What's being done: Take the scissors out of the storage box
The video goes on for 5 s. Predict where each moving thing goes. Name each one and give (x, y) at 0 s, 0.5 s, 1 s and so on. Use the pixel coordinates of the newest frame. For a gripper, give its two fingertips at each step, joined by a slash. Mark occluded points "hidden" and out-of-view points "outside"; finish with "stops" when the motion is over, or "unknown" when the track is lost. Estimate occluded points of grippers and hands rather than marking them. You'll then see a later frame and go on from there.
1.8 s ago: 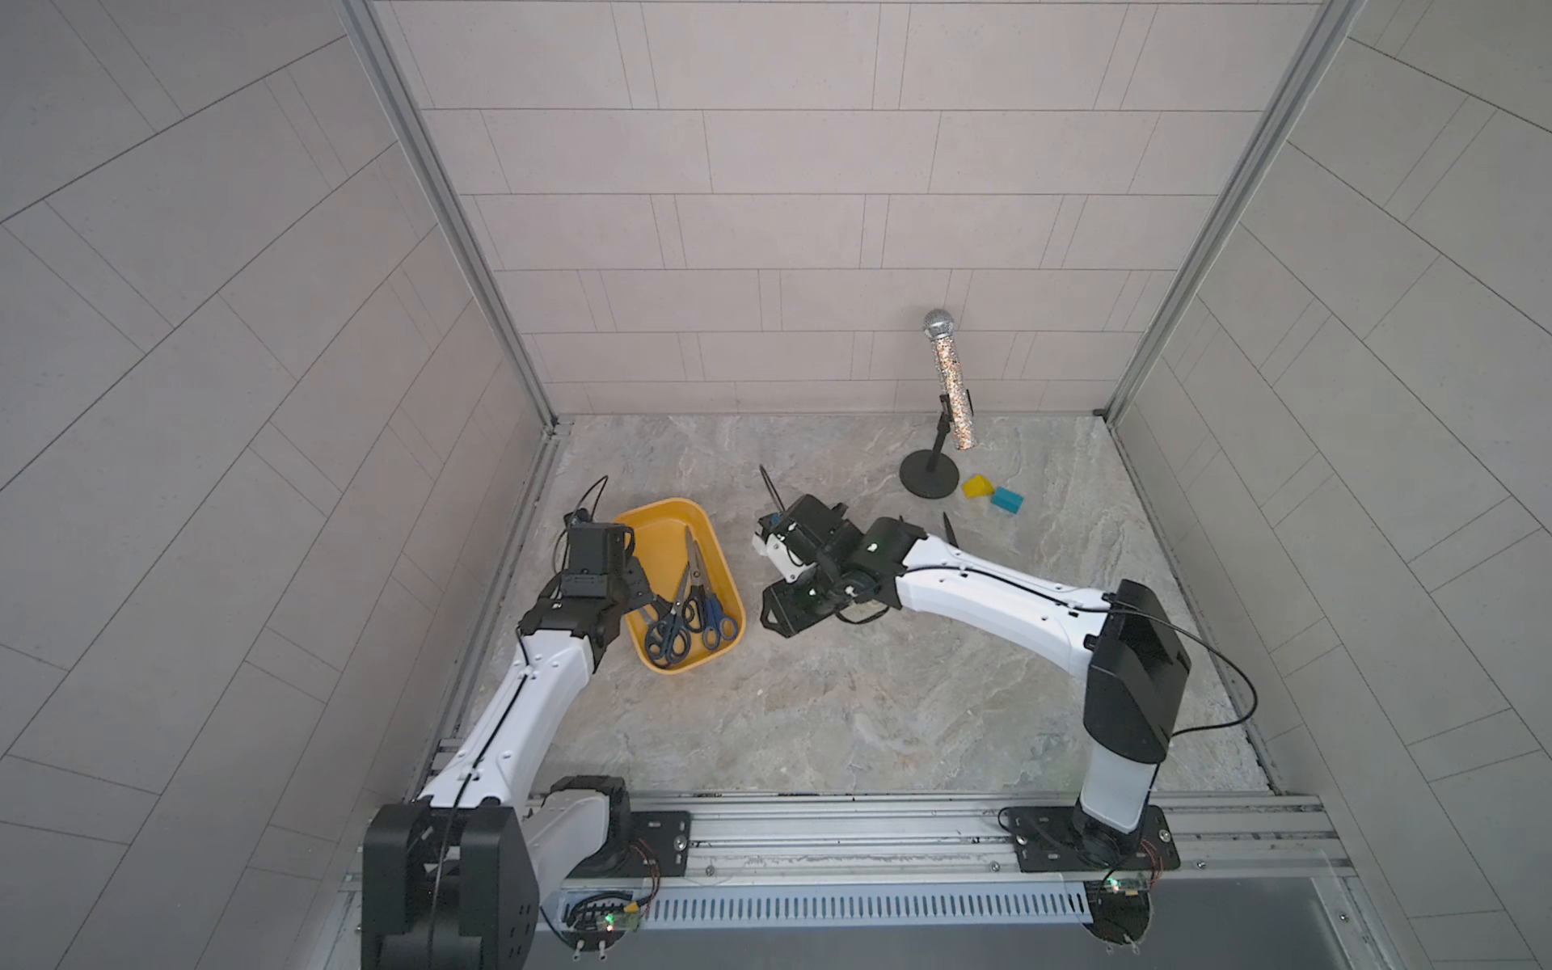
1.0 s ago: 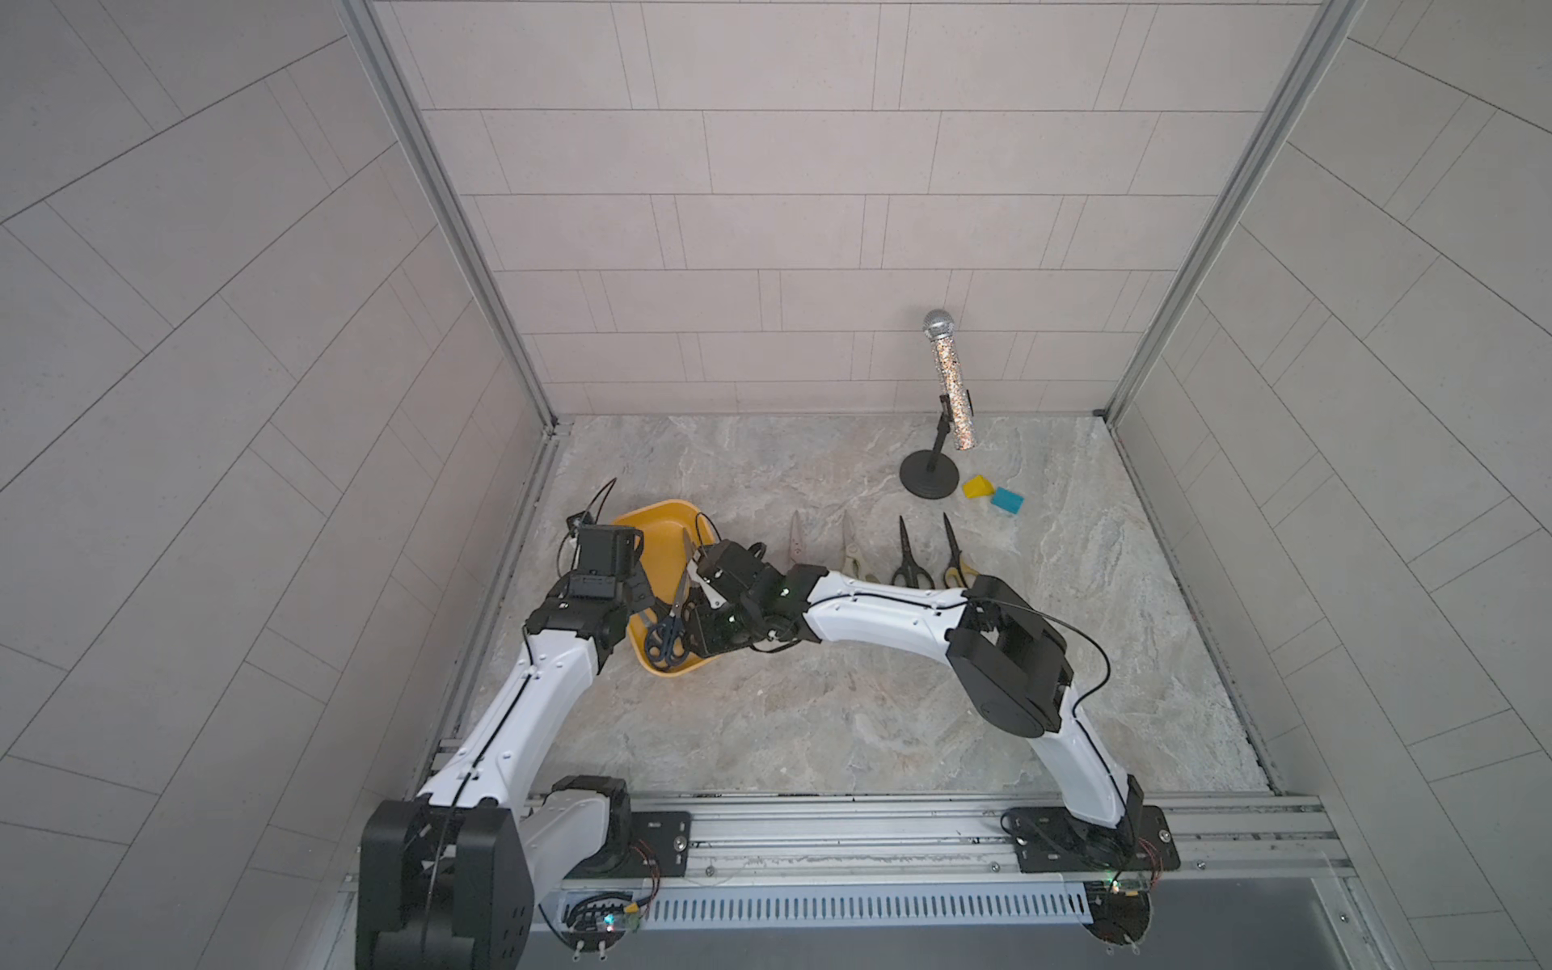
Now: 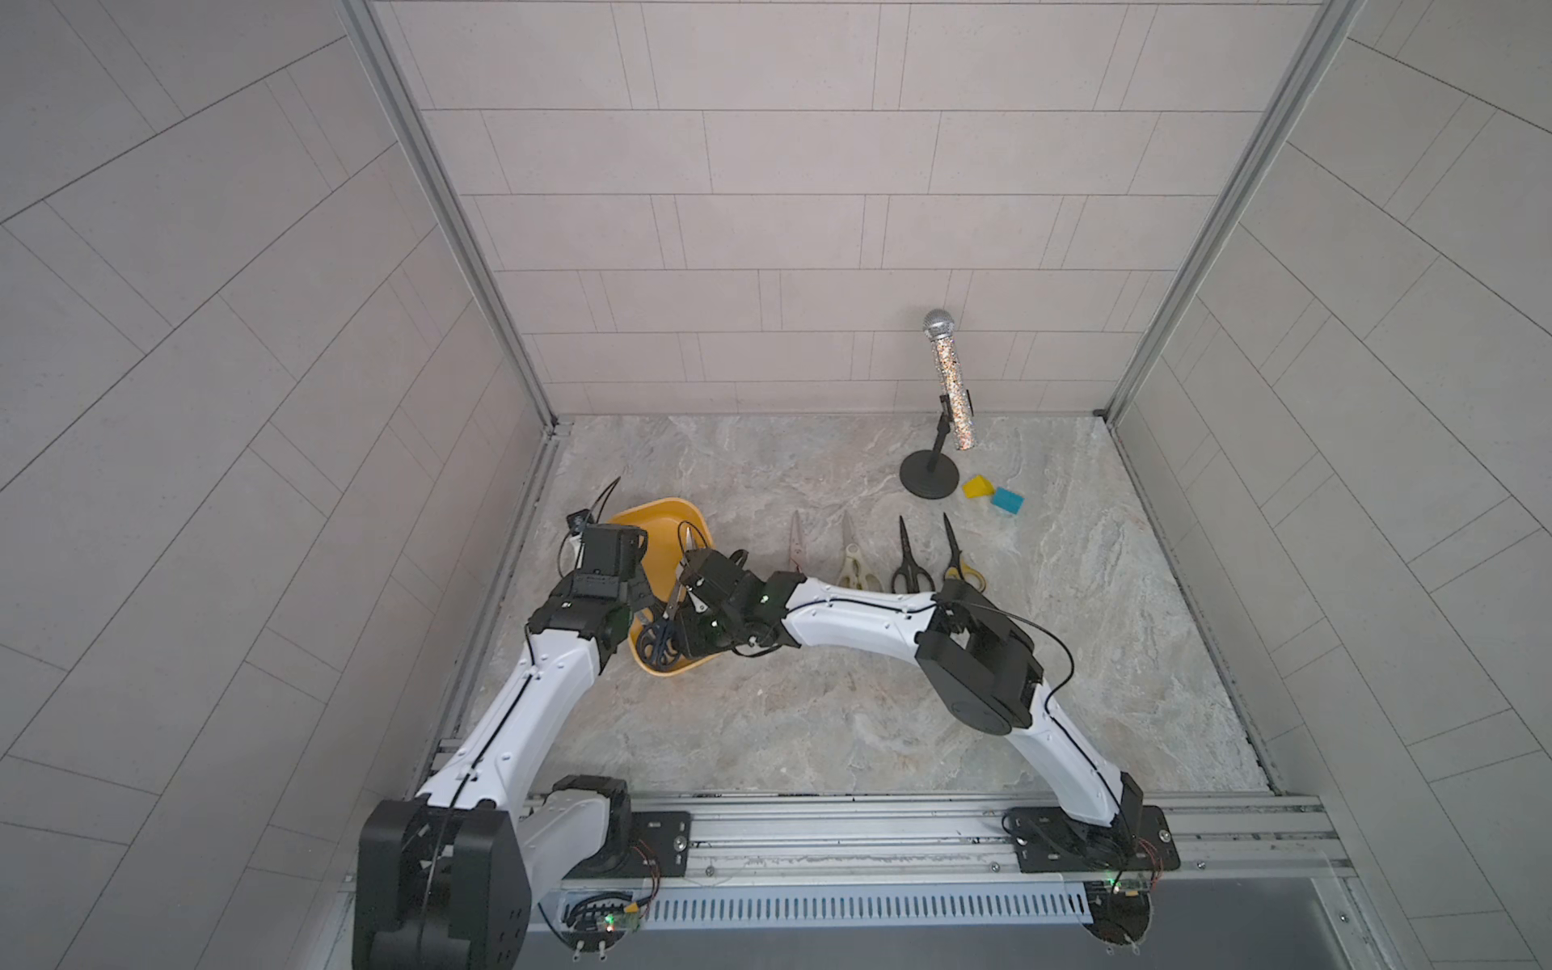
large navy-handled scissors: (655, 623) (655, 623) (661, 618) (705, 610) (799, 600) (900, 623) (963, 649) (970, 668) stops
right gripper: (660, 630)/(669, 645) (660, 632)/(665, 641) (669, 626)/(674, 634) (714, 617)/(720, 625) (809, 609)/(816, 616) (902, 631)/(911, 632) (961, 655)/(970, 652) (967, 670)/(977, 668) (968, 669)/(985, 665) (923, 644)/(948, 641) (807, 641)/(831, 639)

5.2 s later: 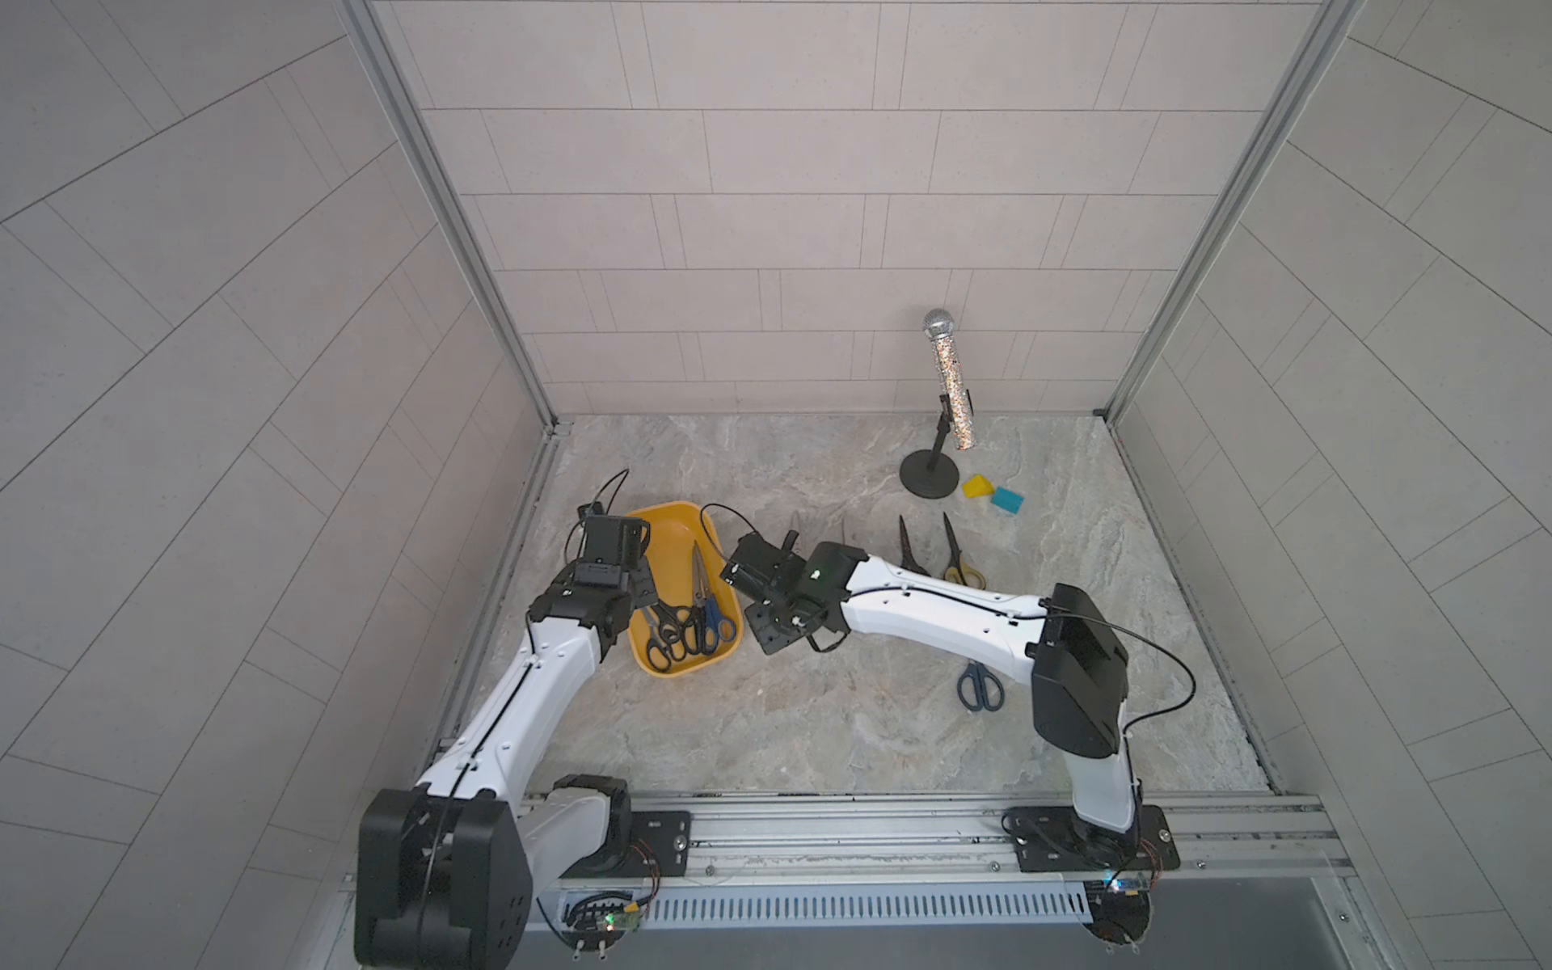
blue-handled scissors: (708, 606) (708, 606) hidden hidden (711, 606) (711, 606) (767, 602) (891, 636) (918, 658) (917, 672) (917, 672)
right gripper: (759, 647)/(783, 645) (720, 643)/(742, 640) (711, 645)/(732, 643) (711, 641)/(729, 636) (711, 630)/(725, 626) (713, 628)/(723, 626) (767, 628)/(777, 626) (891, 659)/(897, 664) (921, 677)/(925, 688) (924, 685)/(927, 700) (912, 654)/(915, 676)

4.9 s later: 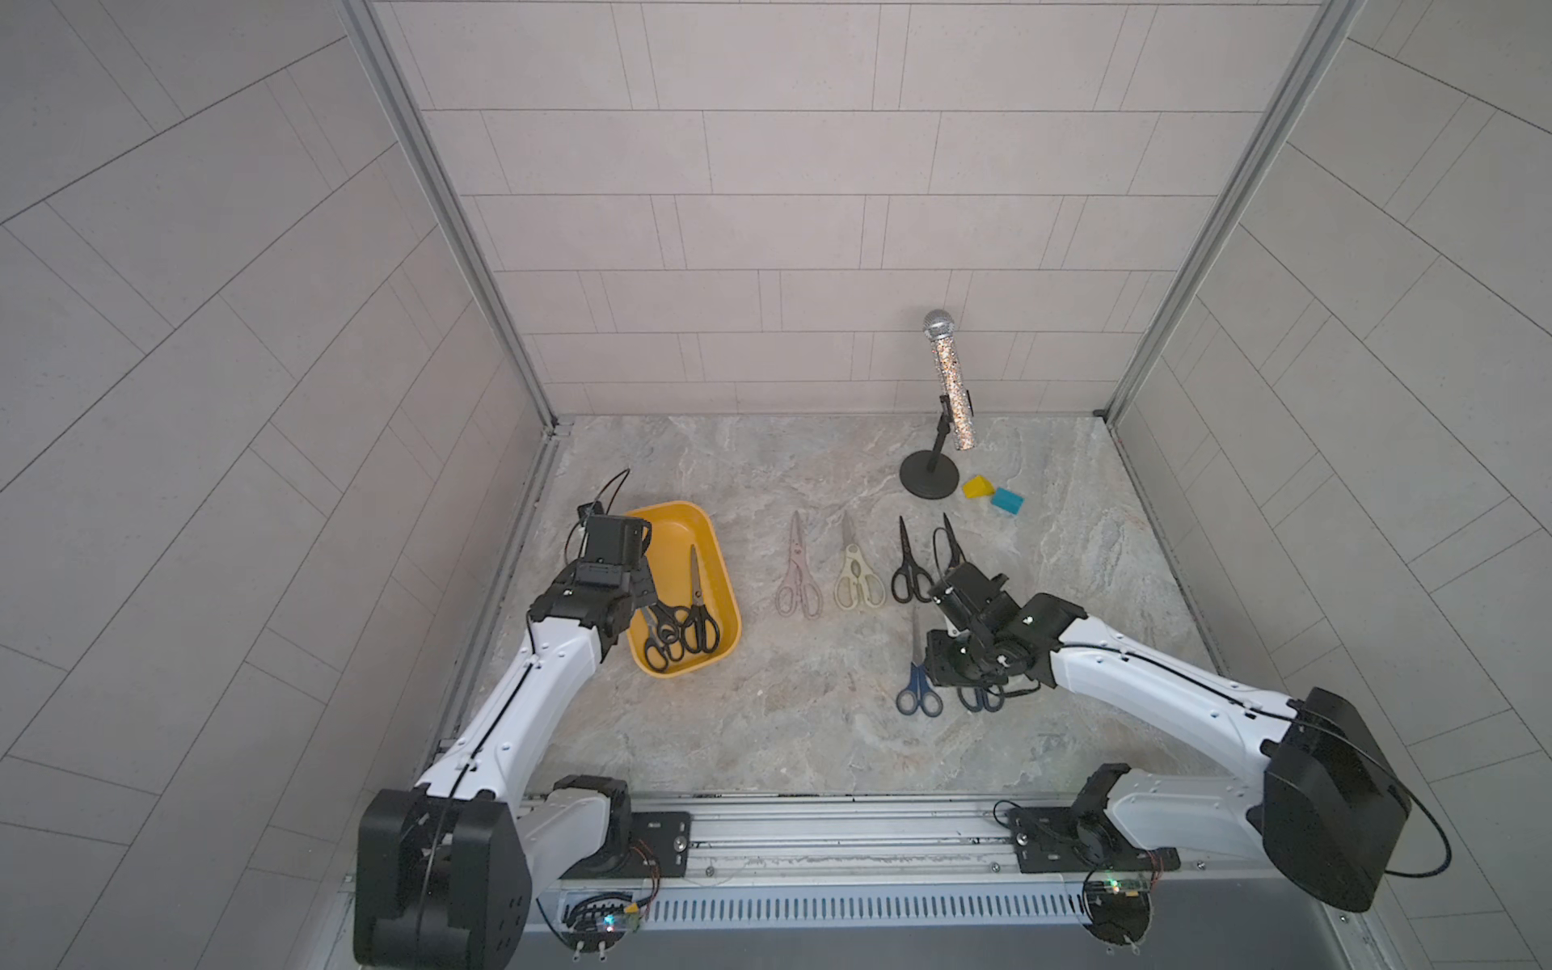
large black-handled scissors: (698, 609) (698, 609) (698, 609) (698, 609) (697, 607) (701, 605) (703, 577) (810, 632) (863, 673) (869, 689) (865, 691)
right gripper: (926, 660)/(929, 681) (820, 619)/(826, 641) (736, 620)/(742, 641) (691, 623)/(697, 642) (690, 623)/(696, 635) (693, 622)/(698, 631) (698, 597)/(703, 606) (804, 648)/(812, 654) (856, 688)/(866, 693) (862, 703)/(871, 708) (854, 706)/(872, 711)

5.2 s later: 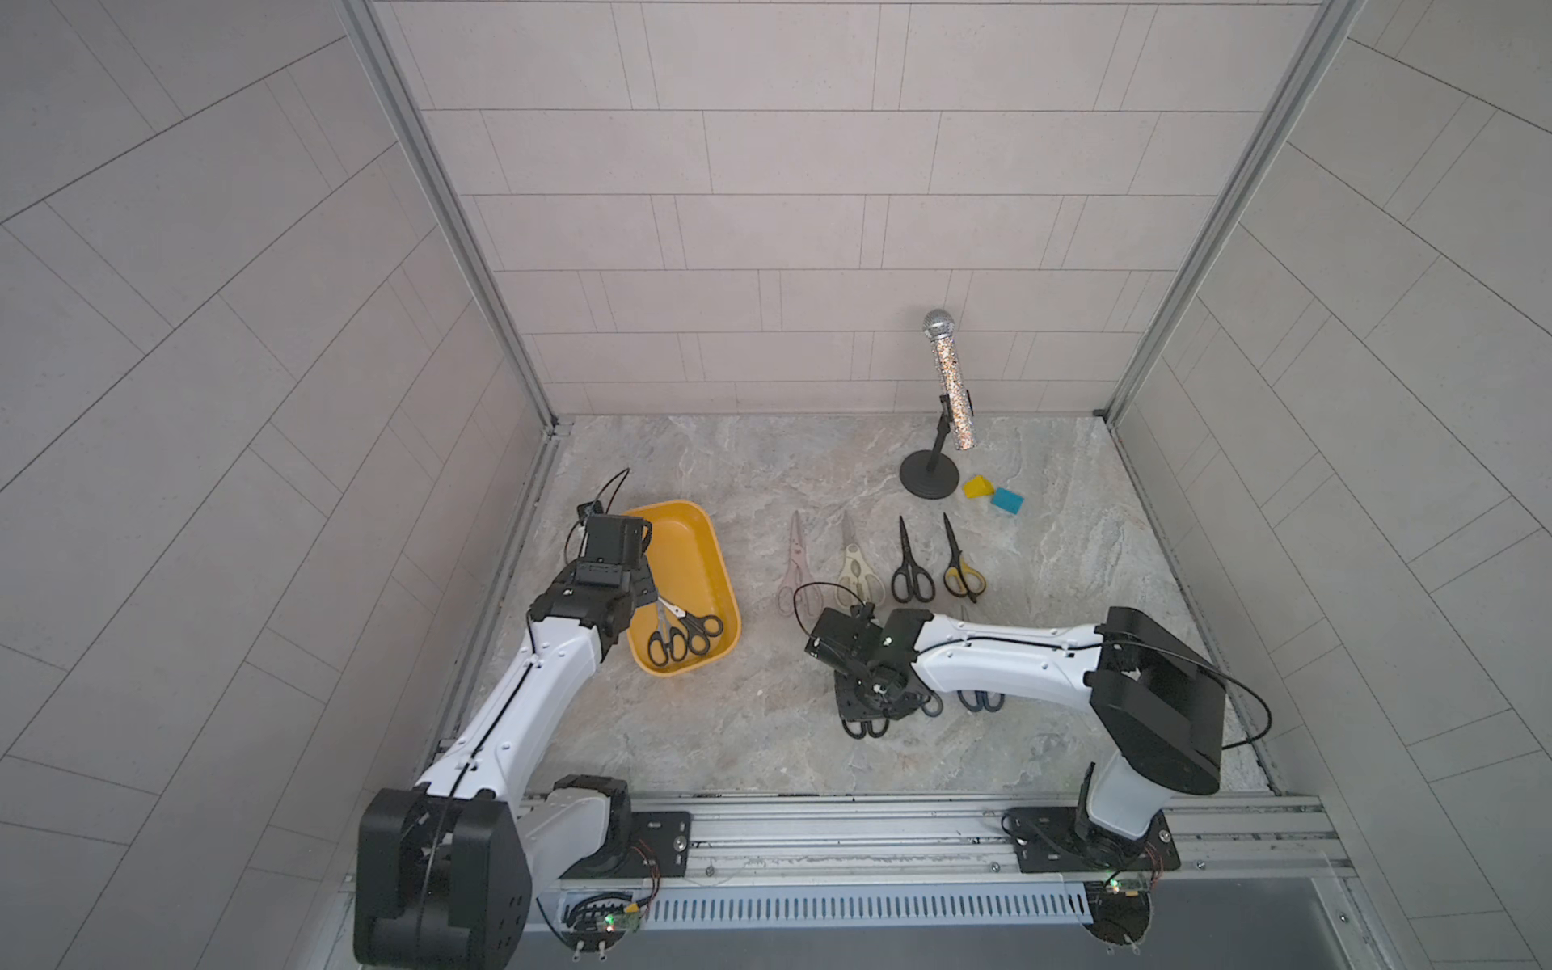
dark grey-handled scissors: (691, 626) (691, 626) (689, 626) (692, 626) (694, 624) (694, 621) (694, 614) (708, 592) (730, 582) (792, 601) (808, 680)
right gripper: (851, 706)/(873, 711) (805, 664)/(827, 677) (715, 640)/(735, 655) (694, 644)/(713, 655) (696, 640)/(712, 648) (696, 638)/(708, 643) (698, 630)/(708, 633) (715, 611)/(725, 614) (735, 604)/(744, 607) (796, 622)/(804, 627) (805, 697)/(815, 701)

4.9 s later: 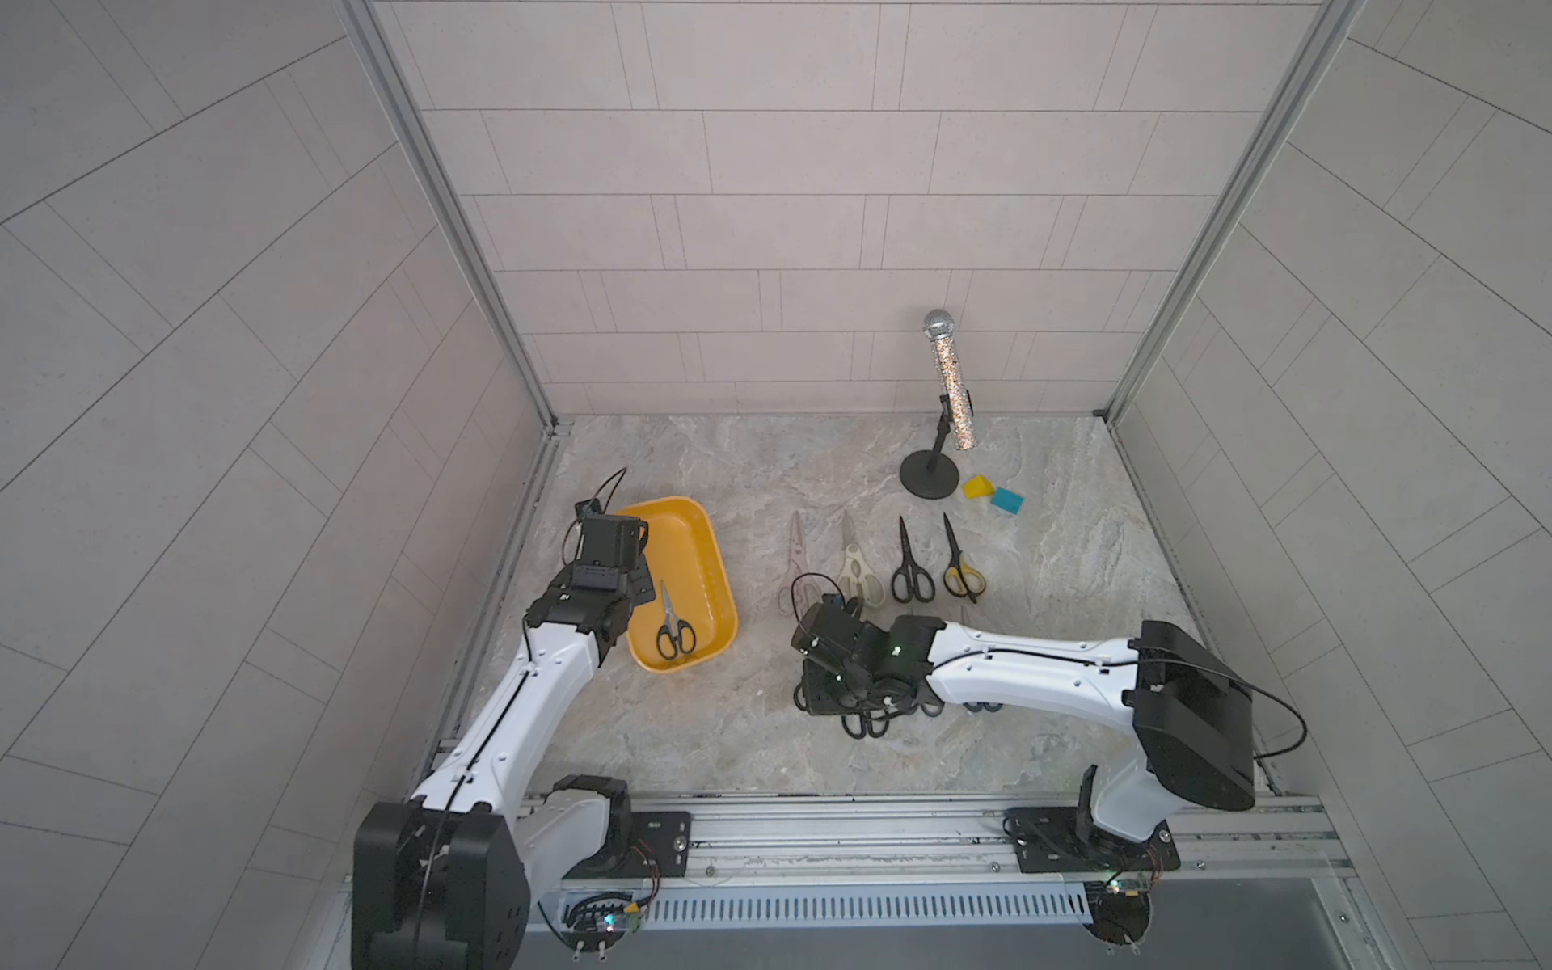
yellow storage box: (677, 584) (675, 584) (674, 584) (676, 586) (677, 587) (675, 585) (670, 578) (675, 579) (681, 587) (675, 584) (662, 548)
small black-handled scissors: (674, 626) (684, 620) (686, 618) (688, 618) (690, 620) (689, 618) (683, 608) (685, 604) (699, 580) (730, 570) (809, 573)
left gripper: (628, 604)/(638, 599) (628, 606)/(638, 601) (628, 606)/(638, 601) (630, 606)/(640, 601) (632, 606)/(642, 601) (633, 605)/(643, 600) (633, 602)/(643, 597) (637, 603)/(647, 598) (634, 609)/(644, 604) (626, 603)/(635, 598) (609, 564)/(619, 557)
right gripper: (808, 694)/(817, 698) (793, 710)/(805, 713) (793, 703)/(815, 708) (708, 647)/(720, 664) (688, 634)/(698, 652) (682, 628)/(691, 643) (675, 620)/(683, 631) (678, 614)/(683, 624) (692, 590)/(696, 599) (723, 577)/(728, 587) (804, 580)/(808, 590)

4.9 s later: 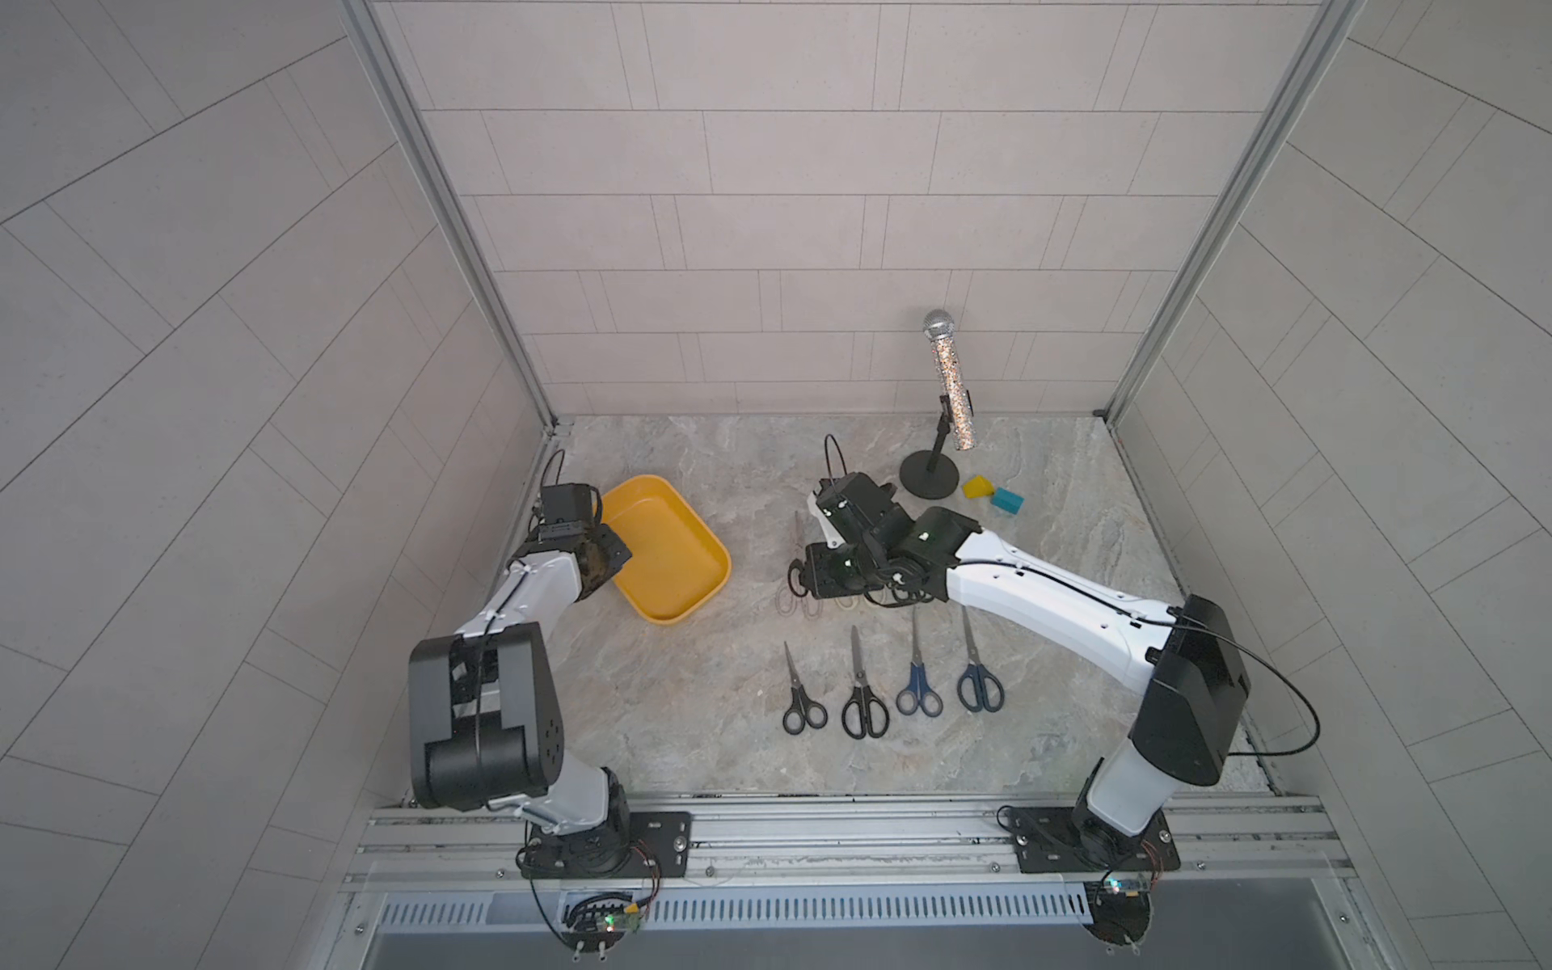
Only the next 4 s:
small black-handled scissors: (810, 567) (800, 611) (758, 680) (744, 689) stops
left gripper: (609, 567)/(618, 560) (609, 545)/(622, 532) (601, 544)/(613, 529) (606, 584)/(619, 569) (617, 599)/(634, 586) (631, 595)/(651, 585) (589, 572)/(661, 558) (582, 562)/(665, 547) (582, 560)/(664, 546)
right gripper: (805, 575)/(810, 584) (793, 616)/(798, 626) (752, 685)/(759, 692) (736, 696)/(752, 703) (812, 659)/(832, 666) (945, 598)/(965, 605) (1010, 564)/(1082, 562) (1008, 552)/(1097, 557) (1004, 546)/(1094, 555)

